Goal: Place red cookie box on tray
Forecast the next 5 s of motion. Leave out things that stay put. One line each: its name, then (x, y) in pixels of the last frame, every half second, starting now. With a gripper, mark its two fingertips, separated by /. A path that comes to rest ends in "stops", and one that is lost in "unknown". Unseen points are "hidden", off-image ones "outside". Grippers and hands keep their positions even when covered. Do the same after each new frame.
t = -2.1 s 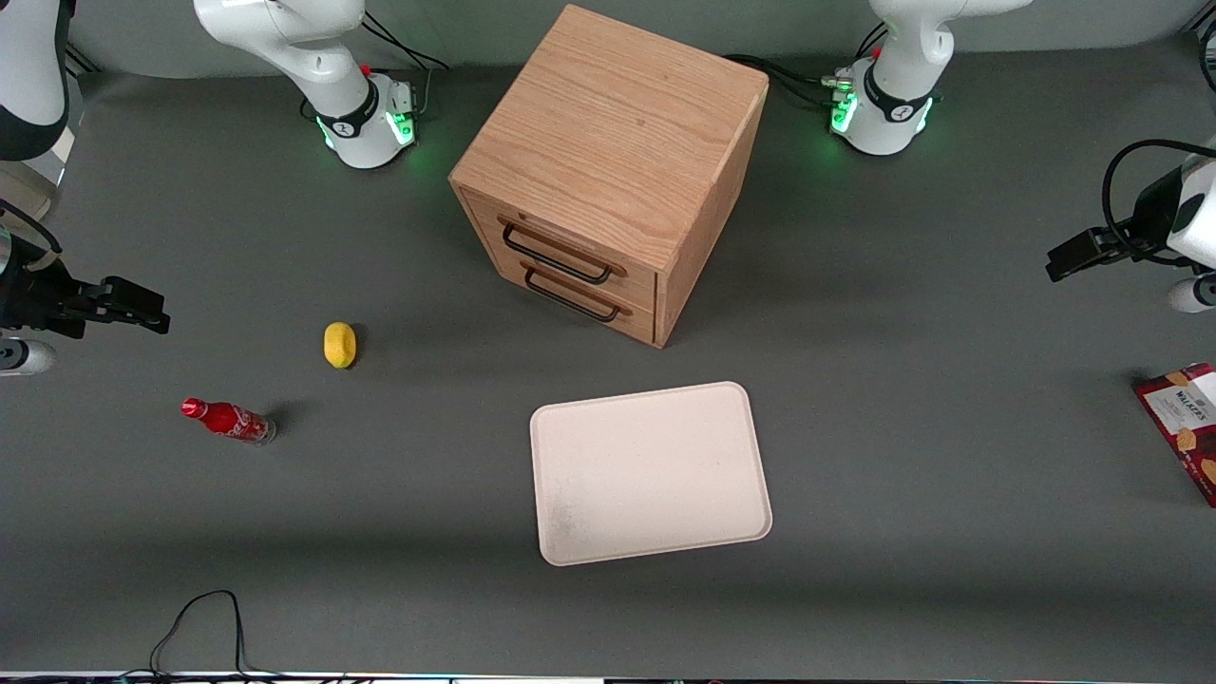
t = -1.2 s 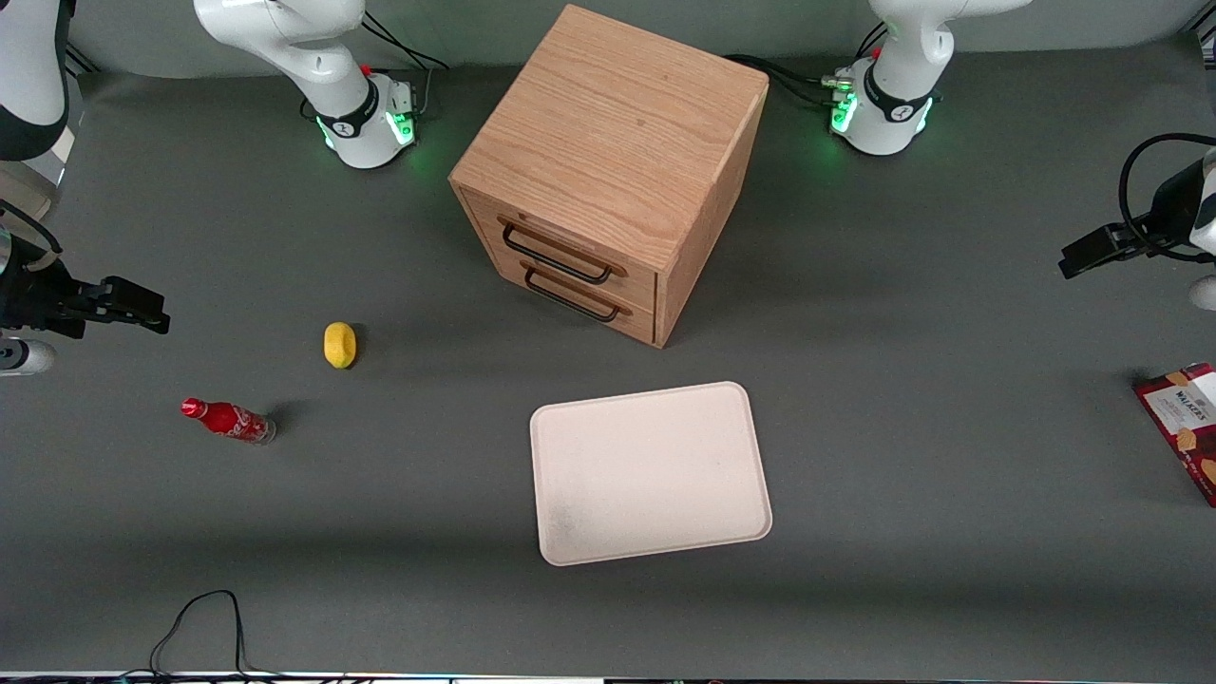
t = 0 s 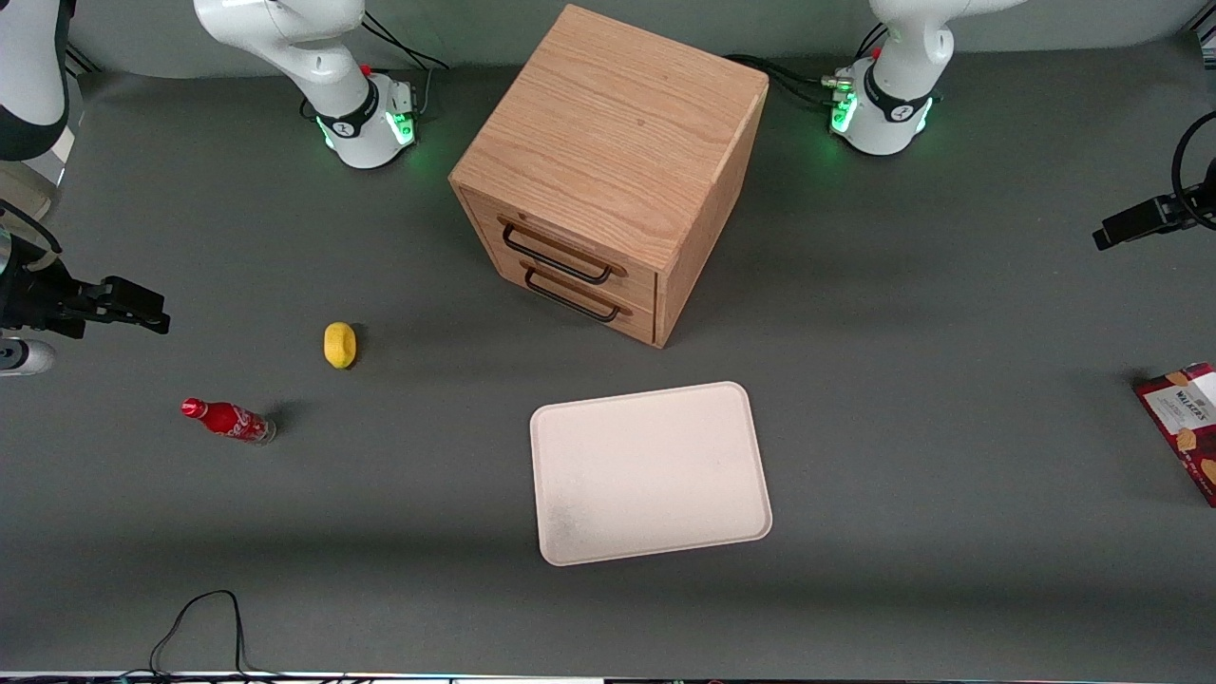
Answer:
gripper: (1100, 242)/(1177, 222) (1214, 262)/outside outside outside outside outside (1213, 433)/outside outside outside outside outside

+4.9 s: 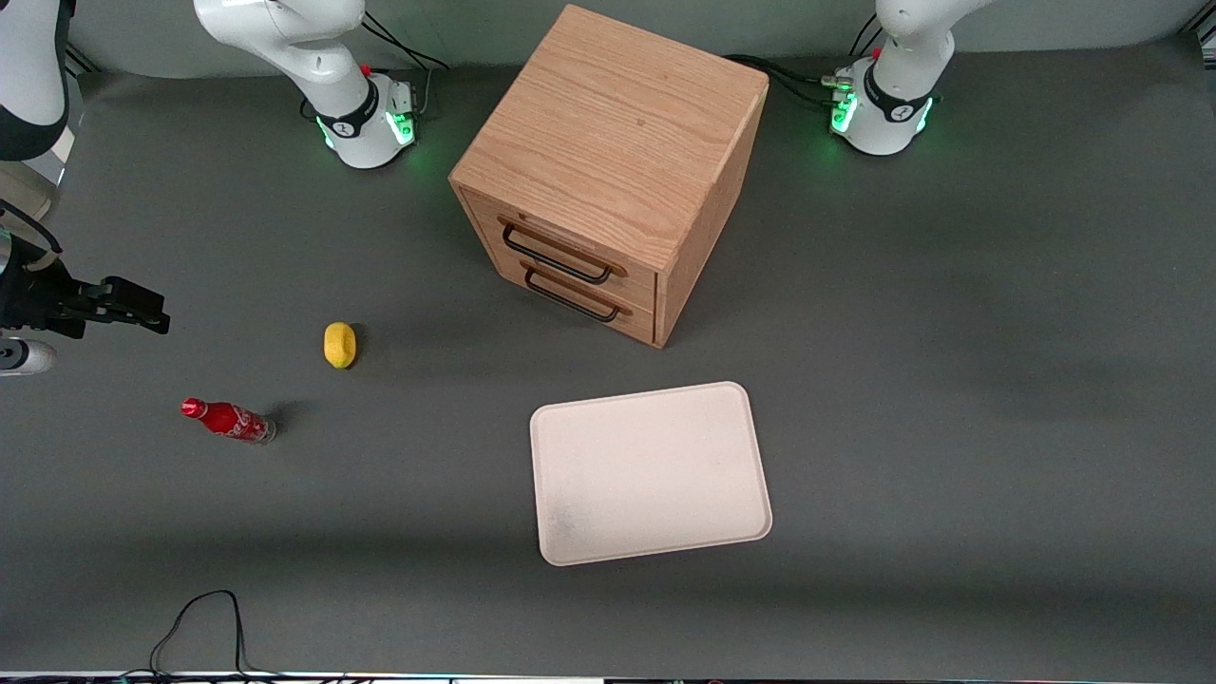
red cookie box: hidden (1136, 359) (1009, 387) (836, 426) (784, 445) (770, 458) (757, 470) stops
gripper: outside outside (941, 388)/(944, 387) (797, 427)/(799, 427) (757, 449)/(759, 449) (753, 471)/(755, 471) (750, 473)/(752, 473) (750, 473)/(752, 472) (748, 472)/(750, 472) (740, 474)/(757, 470) (724, 478)/(776, 465)

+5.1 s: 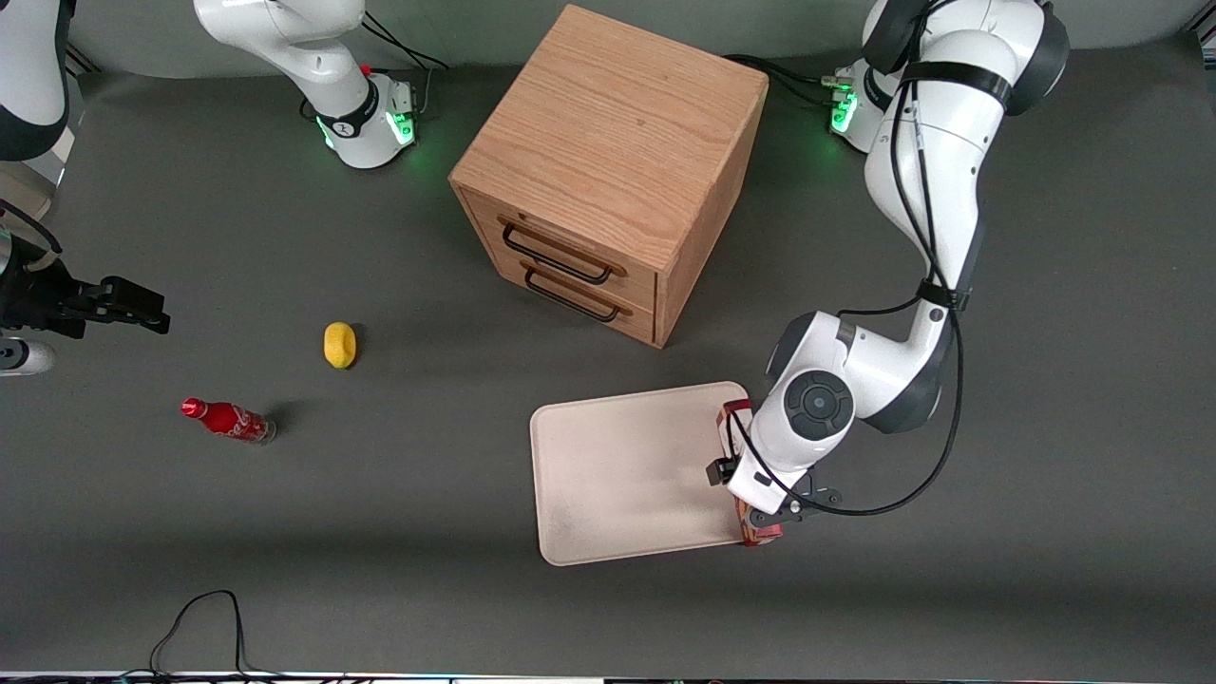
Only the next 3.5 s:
gripper: (724, 478)/(777, 465) (771, 484)/(829, 471) (904, 447)/(973, 437) (1018, 376)/(1090, 368) (1008, 336)/(1086, 329) (1041, 314)/(1121, 304) (1007, 292)/(1084, 283) (1026, 269)/(1103, 258)

